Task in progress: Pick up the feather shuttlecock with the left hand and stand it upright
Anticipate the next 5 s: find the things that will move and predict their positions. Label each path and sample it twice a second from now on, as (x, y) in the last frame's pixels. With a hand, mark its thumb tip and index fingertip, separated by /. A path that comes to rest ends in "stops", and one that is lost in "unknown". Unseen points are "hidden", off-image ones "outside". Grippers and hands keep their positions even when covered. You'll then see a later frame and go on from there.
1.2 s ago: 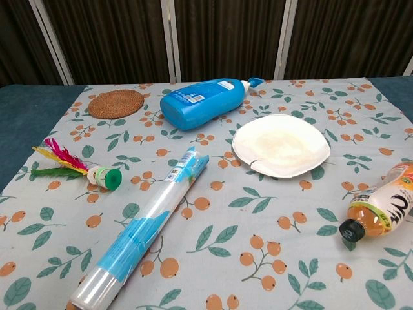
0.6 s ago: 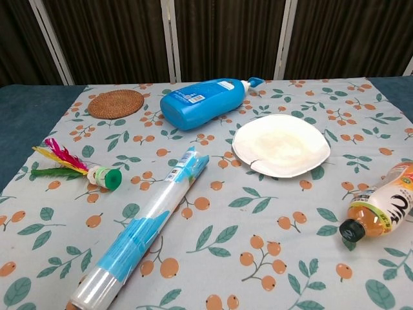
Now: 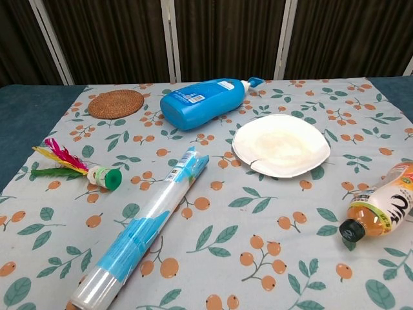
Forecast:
colorful feather shuttlecock: (79, 167) (79, 167) (79, 167) (78, 168) (77, 168) (83, 159) (103, 138) (123, 110) (122, 124) (127, 128) (141, 132)
left robot hand: outside outside (29, 149)/(37, 141) (41, 154)/(45, 148) (41, 155)/(41, 150) (53, 140)/(54, 135) (87, 112)/(90, 106) (110, 89)/(110, 84) (111, 96)/(112, 90) (111, 105)/(112, 99) (118, 98)/(152, 37)

